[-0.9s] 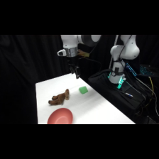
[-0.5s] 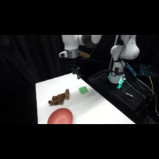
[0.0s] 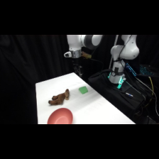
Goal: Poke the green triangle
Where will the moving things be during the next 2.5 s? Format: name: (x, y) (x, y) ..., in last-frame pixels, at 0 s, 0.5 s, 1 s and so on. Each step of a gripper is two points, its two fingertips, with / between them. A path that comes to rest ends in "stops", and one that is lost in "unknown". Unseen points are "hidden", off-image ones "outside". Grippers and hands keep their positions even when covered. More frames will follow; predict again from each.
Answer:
gripper: (77, 72)/(81, 77) (81, 76)/(82, 77) (83, 81)/(83, 81) (83, 86)/(83, 87) (82, 89)/(82, 89) (83, 85)/(83, 85)

